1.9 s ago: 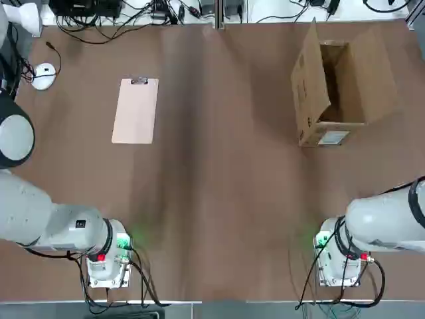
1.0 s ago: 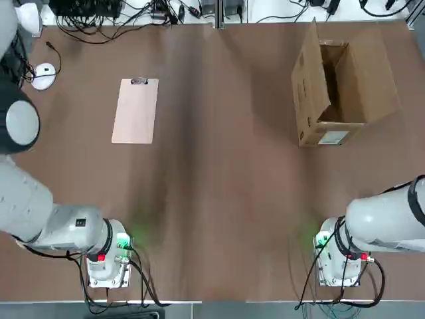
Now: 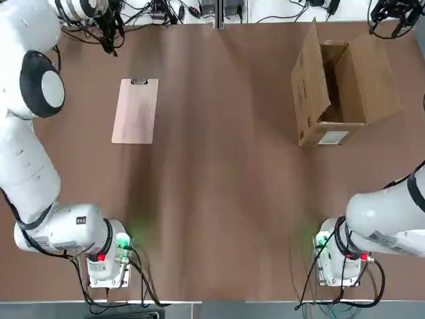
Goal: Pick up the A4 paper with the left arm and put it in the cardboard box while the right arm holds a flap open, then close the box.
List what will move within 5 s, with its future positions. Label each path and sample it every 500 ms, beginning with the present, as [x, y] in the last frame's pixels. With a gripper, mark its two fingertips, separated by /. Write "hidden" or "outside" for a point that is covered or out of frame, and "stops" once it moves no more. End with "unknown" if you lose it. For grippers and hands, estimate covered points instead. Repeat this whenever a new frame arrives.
pale pink clipboard (A4 paper): [135, 111] [135, 111] [135, 111] [135, 111] [135, 111] [135, 111] [135, 110] [135, 110] [135, 102] [129, 89] [118, 75]
left gripper: [116, 56]/[124, 37] [129, 70]/[133, 53] [134, 80]/[139, 65] [137, 84]/[141, 71] [138, 84]/[142, 75] [138, 84]/[143, 80] [139, 83]/[142, 81] [139, 82]/[142, 80] [137, 74]/[141, 72] [131, 58]/[135, 56] [122, 41]/[126, 39]
right gripper: [371, 33]/[393, 37] [382, 34]/[404, 36] [369, 25]/[391, 19] [361, 28]/[377, 20] [354, 37]/[361, 33] [349, 45]/[352, 42] [346, 50]/[349, 47] [345, 52]/[348, 50] [343, 49]/[347, 47] [342, 46]/[346, 45] [339, 46]/[342, 45]

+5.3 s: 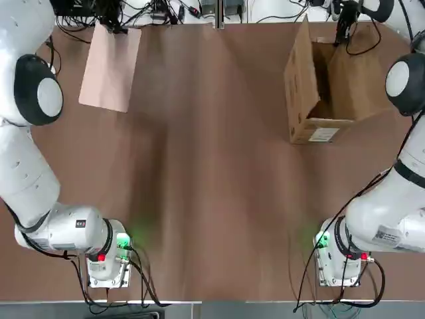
pale pink clipboard (A4 paper): [110, 67] [105, 61] [99, 53] [107, 54] [120, 55] [135, 56] [148, 57] [164, 57] [184, 60] [197, 55] [211, 53]
brown cardboard box: [331, 86] [309, 85] [273, 88] [252, 92] [242, 92] [234, 92] [230, 91] stops
left gripper: [116, 33]/[120, 31] [113, 24]/[117, 22] [109, 15]/[113, 13] [116, 14]/[120, 12] [128, 14]/[132, 12] [140, 13]/[144, 11] [152, 12]/[156, 10] [166, 12]/[170, 10] [183, 15]/[187, 13] [194, 8]/[198, 6] [208, 6]/[212, 4]
right gripper: [335, 46]/[338, 45] [317, 43]/[320, 42] [286, 48]/[289, 47] [265, 53]/[268, 51] [257, 53]/[260, 51] [253, 52]/[255, 50] [249, 51]/[252, 49] [254, 44]/[258, 42] [268, 29]/[271, 27] outside outside

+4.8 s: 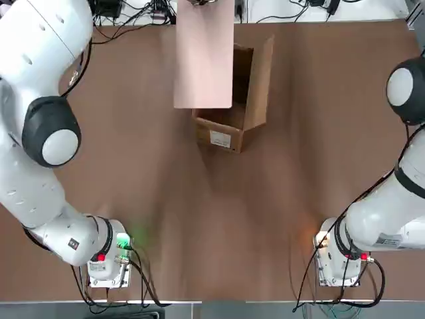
pale pink clipboard (A4 paper): [205, 52] [221, 54] [225, 54] [222, 57] [219, 61] [220, 66] [222, 71] [224, 76] [225, 81] [225, 85] [225, 89]
left gripper: [201, 4]/[205, 2] [218, 9]/[222, 7] [220, 9]/[224, 7] [219, 14]/[223, 12] [217, 21]/[221, 19] [220, 27]/[224, 25] [223, 32]/[227, 30] [225, 37]/[229, 35] [227, 42]/[231, 40] [227, 49]/[231, 47] [226, 55]/[230, 53]

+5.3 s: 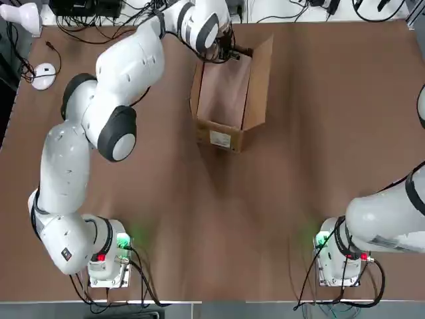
pale pink clipboard (A4 paper): [224, 92] [224, 96] [223, 102] [223, 108] [223, 108] [223, 108] [223, 108] [223, 108] [223, 108] [223, 108] hidden
brown cardboard box: [230, 91] [229, 92] [228, 93] [228, 93] [228, 93] [228, 93] [228, 93] [228, 93] [227, 93] [224, 94] [221, 95]
left gripper: [226, 58]/[230, 56] [223, 62]/[229, 60] [220, 63]/[226, 60] [212, 52]/[217, 49] [192, 31]/[196, 30] [190, 42]/[194, 41] [212, 60]/[215, 59] [217, 65]/[220, 64] [218, 67]/[220, 66] [218, 68]/[220, 66] [210, 51]/[213, 50]
right gripper: [356, 9]/[379, 11] [356, 9]/[379, 11] [356, 9]/[379, 11] [354, 10]/[377, 12] [337, 24]/[354, 29] [309, 53]/[319, 61] [282, 77]/[286, 82] [270, 87]/[272, 90] [265, 84]/[267, 87] [251, 79]/[254, 82] [237, 83]/[240, 86]

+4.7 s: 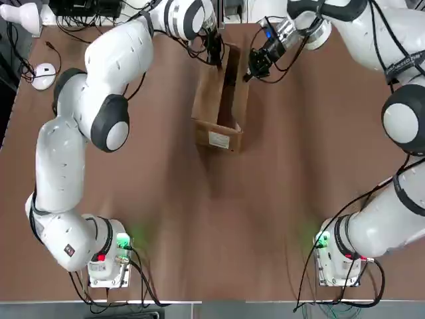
left gripper: [218, 68]/[220, 66] [205, 40]/[209, 39] [155, 19]/[159, 17] outside outside outside outside outside outside outside outside
right gripper: [244, 79]/[246, 82] [232, 86]/[235, 89] [232, 87]/[235, 90] [232, 87]/[234, 90] [231, 87]/[234, 90] [229, 80]/[235, 87] [229, 68]/[240, 79] [258, 36]/[276, 49] [312, 7]/[331, 15] outside outside

